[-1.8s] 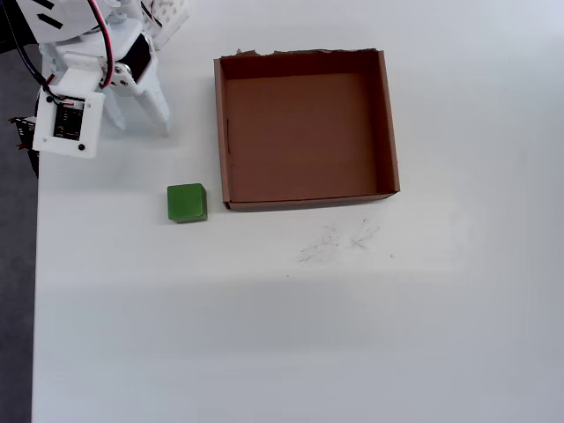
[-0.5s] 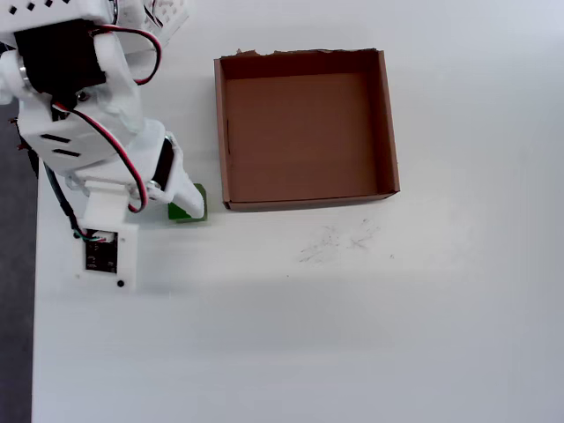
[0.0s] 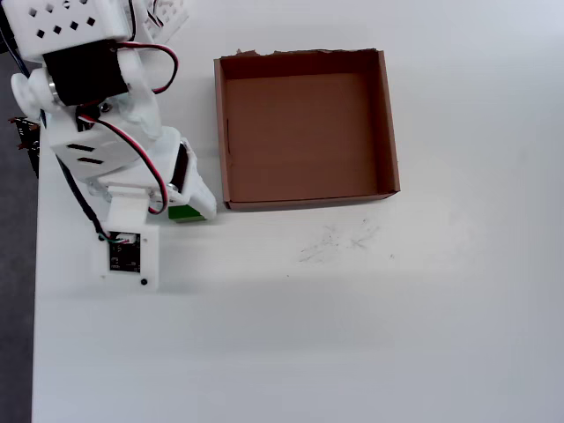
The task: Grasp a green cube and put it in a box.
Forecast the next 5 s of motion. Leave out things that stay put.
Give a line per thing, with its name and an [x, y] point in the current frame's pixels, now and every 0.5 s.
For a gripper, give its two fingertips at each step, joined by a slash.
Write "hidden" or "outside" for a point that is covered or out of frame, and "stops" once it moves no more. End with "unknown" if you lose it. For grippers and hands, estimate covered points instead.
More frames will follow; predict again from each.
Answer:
green cube: [187, 203] [187, 203] [186, 194] [184, 186] [183, 177] hidden hidden hidden [274, 100] stops
white robot gripper: [212, 219]/[163, 217] [216, 219]/[167, 217] [212, 209]/[167, 207] [209, 198]/[166, 197] [205, 187]/[165, 187] [254, 146]/[216, 152] [302, 105]/[267, 117] [310, 103]/[269, 115] [293, 123]/[245, 133] [217, 159]/[163, 162] [174, 143]/[125, 144]

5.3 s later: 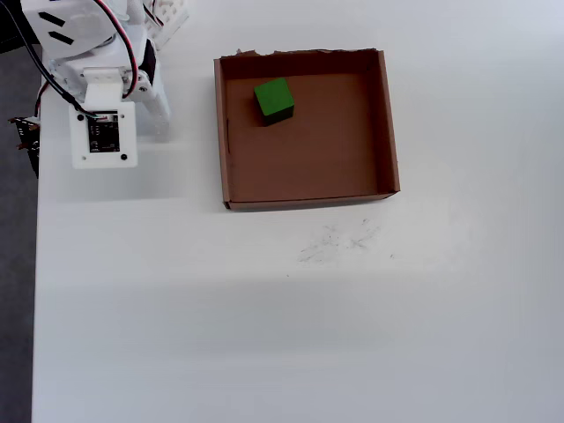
white robot gripper: [164, 135]/[117, 134] [159, 126]/[113, 124] [161, 126]/[115, 124] [173, 133]/[130, 129] stops

